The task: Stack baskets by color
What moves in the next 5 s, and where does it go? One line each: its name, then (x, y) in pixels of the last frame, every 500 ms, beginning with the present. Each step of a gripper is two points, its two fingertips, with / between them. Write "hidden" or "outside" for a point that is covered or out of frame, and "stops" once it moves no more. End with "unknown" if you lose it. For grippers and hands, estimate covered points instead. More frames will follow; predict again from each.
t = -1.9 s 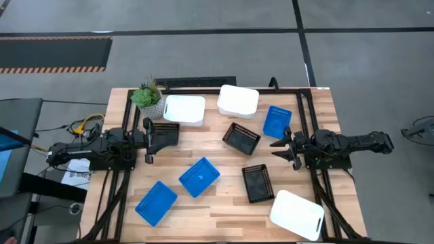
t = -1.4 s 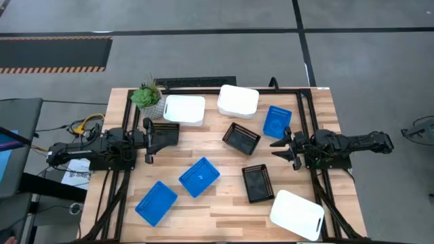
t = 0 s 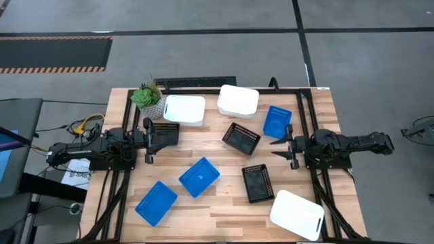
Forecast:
robot's left gripper: (170, 135)/(170, 144) (170, 136)/(170, 144) (169, 130)/(170, 138) (163, 122)/(164, 129) (155, 114)/(156, 120) (164, 110)/(167, 116) (179, 116)/(182, 123) (197, 119)/(199, 126) (209, 129)/(209, 137) (201, 123)/(201, 132) (201, 123)/(201, 132)
robot's right gripper: (271, 153)/(270, 144) (271, 153)/(270, 143) (272, 150)/(271, 141) (274, 146)/(273, 138) (280, 118)/(283, 112) (279, 144)/(283, 139) (278, 161)/(282, 155) (279, 161)/(282, 156) (290, 172)/(293, 166) (299, 199)/(302, 193) (302, 200)/(305, 194)

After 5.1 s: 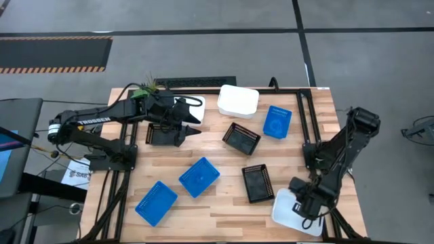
white plastic basket: (298, 212) (294, 203) (267, 154) (252, 138) (238, 120) (231, 115) (221, 112) (207, 108) (193, 104) (187, 102) (184, 102)
black perforated basket: (258, 183) (241, 172) stops
robot's left gripper: (201, 123)/(201, 132) (200, 121)/(201, 130) (210, 118)/(211, 126) (213, 105)/(215, 115) (215, 101)/(218, 111) (213, 95)/(217, 102) (211, 92)/(211, 92) (184, 82)/(184, 82) (167, 91)/(167, 91) (170, 96)/(170, 96) (168, 96)/(168, 96)
robot's right gripper: (301, 198)/(303, 194) (300, 190)/(300, 190) (282, 143)/(282, 143) (267, 123)/(267, 123) (249, 105)/(249, 105) (241, 102)/(241, 102) (239, 103)/(241, 100) (254, 105)/(261, 96) (258, 109)/(264, 101) (256, 112)/(261, 104) (256, 112)/(261, 105)

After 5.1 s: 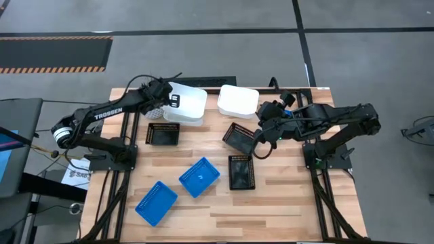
white plastic basket: (184, 102) (185, 102) (186, 103) (188, 104) (189, 106) (189, 108) (192, 108) (192, 111) stops
robot's left gripper: (166, 96)/(166, 96) (167, 97)/(167, 97) (167, 97)/(171, 97) (171, 93)/(176, 94) (167, 97)/(173, 99) (172, 101)/(172, 101) (175, 102)/(175, 102) (176, 106)/(176, 106) (174, 105)/(180, 107) (176, 95)/(184, 99) (190, 100)/(196, 105)
robot's right gripper: (256, 112)/(261, 105) (256, 112)/(261, 105) (256, 112)/(261, 105) (246, 107)/(251, 101) (241, 103)/(246, 97) (242, 103)/(246, 98) (242, 103)/(246, 98) (242, 103)/(246, 98) (241, 105)/(246, 99) (243, 104)/(248, 97) (251, 101)/(257, 95)

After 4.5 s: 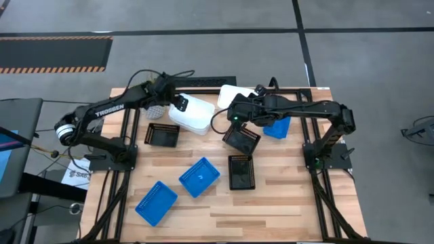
white plastic basket: (238, 102) (238, 102) (238, 102) (237, 102) (235, 102) (234, 102) (234, 102) (236, 106) (238, 94) (238, 82) (234, 81)
robot's left gripper: (176, 95)/(184, 99) (190, 100)/(196, 105) (201, 104)/(206, 109) (201, 102)/(205, 107) (201, 102)/(205, 107) (201, 102)/(205, 107) (201, 102)/(205, 107) (201, 102)/(205, 107) (200, 101)/(205, 106) (203, 94)/(209, 97) (206, 85)/(211, 88)
robot's right gripper: (243, 104)/(248, 97) (251, 101)/(257, 95) (257, 93)/(263, 90) (259, 93)/(266, 91) (256, 96)/(262, 94) (254, 90)/(260, 88) (250, 102)/(255, 100) (250, 104)/(251, 104) (251, 87)/(251, 87) (257, 74)/(257, 74) (252, 73)/(252, 73)

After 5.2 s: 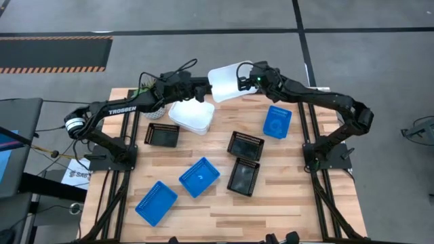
white plastic basket: (233, 81) (229, 83) (226, 84) (223, 84) (220, 84) (210, 97) (189, 106) (192, 108) stops
robot's left gripper: (206, 84)/(212, 86) (205, 83)/(211, 85) (203, 84)/(208, 86) (205, 84)/(205, 84) (202, 82)/(202, 82) (193, 84)/(193, 84) (173, 90)/(173, 90) (179, 97)/(179, 97) (176, 98)/(177, 98) (175, 93)/(183, 97) (173, 104)/(179, 110)
robot's right gripper: (251, 72)/(251, 72) (248, 74)/(248, 74) (246, 75)/(246, 75) (242, 76)/(245, 75) (235, 76)/(244, 70) (249, 76)/(258, 69) (250, 80)/(260, 73) (251, 81)/(261, 74) (251, 81)/(261, 74) (252, 82)/(262, 75) (251, 88)/(260, 81)

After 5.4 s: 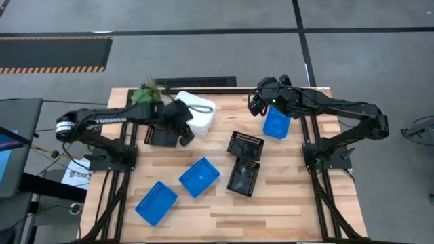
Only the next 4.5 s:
white plastic basket: (192, 110) (192, 110) (192, 110) (194, 103) stops
robot's left gripper: (190, 128)/(195, 136) (197, 135)/(201, 143) (200, 132)/(205, 140) (199, 117)/(206, 124) (196, 117)/(202, 124) (184, 124)/(191, 131) (172, 143)/(177, 151) (167, 142)/(172, 151) (172, 144)/(177, 153) (178, 147)/(181, 158)
robot's right gripper: (252, 92)/(261, 84) (252, 92)/(261, 85) (254, 88)/(263, 80) (255, 88)/(264, 81) (256, 90)/(266, 83) (254, 98)/(262, 91) (250, 119)/(257, 111) (247, 131)/(254, 122) stops

